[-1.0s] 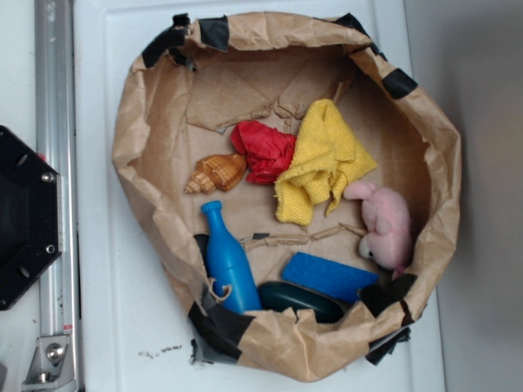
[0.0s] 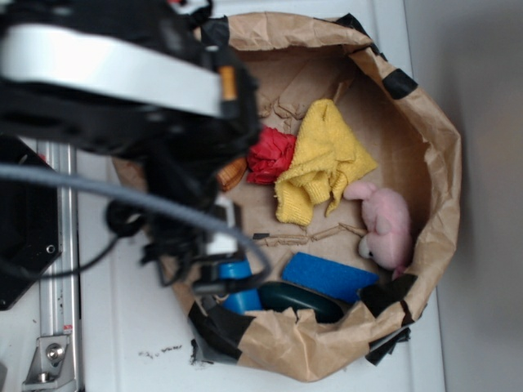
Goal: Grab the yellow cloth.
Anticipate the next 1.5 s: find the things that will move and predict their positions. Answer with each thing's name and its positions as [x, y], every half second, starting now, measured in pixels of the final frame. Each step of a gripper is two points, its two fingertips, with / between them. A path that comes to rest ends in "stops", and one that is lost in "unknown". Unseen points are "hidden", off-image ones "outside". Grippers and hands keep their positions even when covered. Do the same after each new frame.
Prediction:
black robot gripper: [217, 147]/[203, 219] [295, 128]/[282, 197] [306, 124]/[297, 188] [329, 121]/[324, 181]

